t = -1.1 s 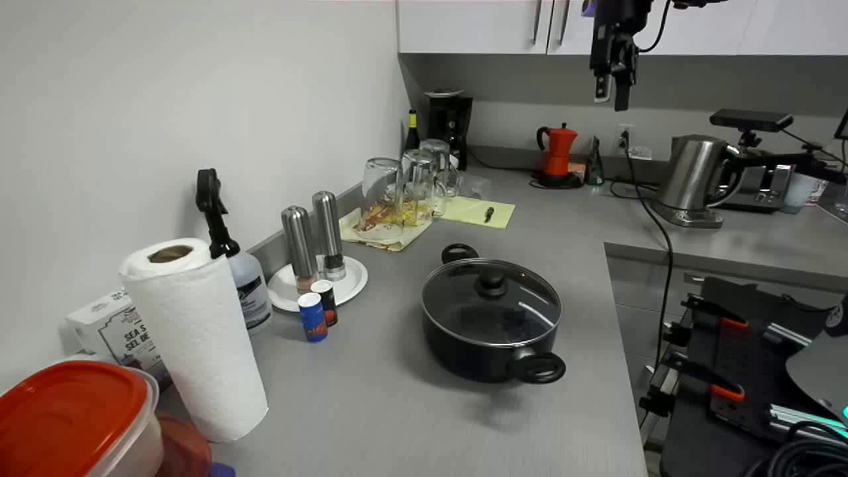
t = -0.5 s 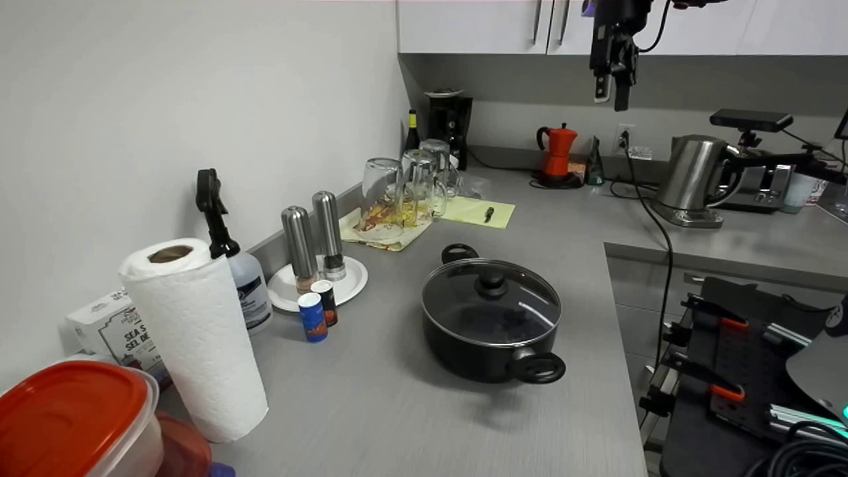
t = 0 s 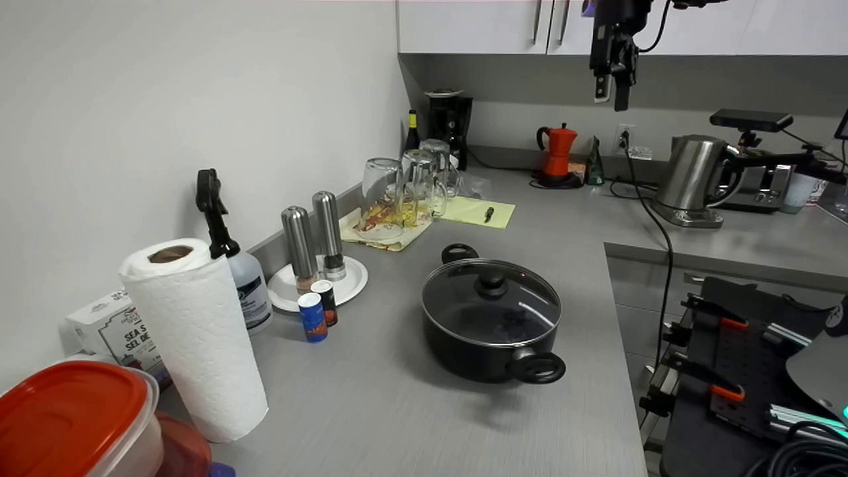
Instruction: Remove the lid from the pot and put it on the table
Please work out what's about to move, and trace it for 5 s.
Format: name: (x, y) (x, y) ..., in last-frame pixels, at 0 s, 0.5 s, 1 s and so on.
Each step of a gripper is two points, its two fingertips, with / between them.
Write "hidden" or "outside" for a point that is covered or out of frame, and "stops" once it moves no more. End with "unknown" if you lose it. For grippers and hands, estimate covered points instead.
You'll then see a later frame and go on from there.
glass pot lid with black knob: (492, 299) (492, 299) (492, 299) (492, 299) (492, 299) (492, 299) (492, 299) (489, 297) (494, 266) (505, 232) (538, 213)
gripper: (621, 111)/(602, 105) (617, 116)/(599, 111) (576, 165)/(558, 170) (536, 220)/(521, 236) (513, 245)/(500, 265) (501, 260)/(488, 282) (499, 272)/(489, 288) (494, 273)/(488, 285) (492, 248)/(485, 260) (513, 207)/(504, 215) (548, 192)/(536, 197)

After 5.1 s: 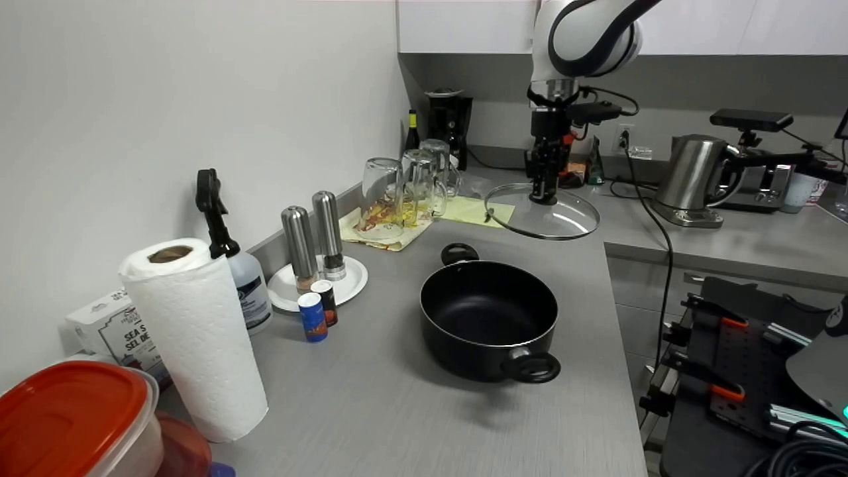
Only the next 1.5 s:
glass pot lid with black knob: (542, 211) (541, 235) (534, 253) (527, 269)
gripper: (551, 193)/(539, 198) (552, 220)/(538, 222) (542, 249)/(527, 252) (536, 256)/(522, 258)

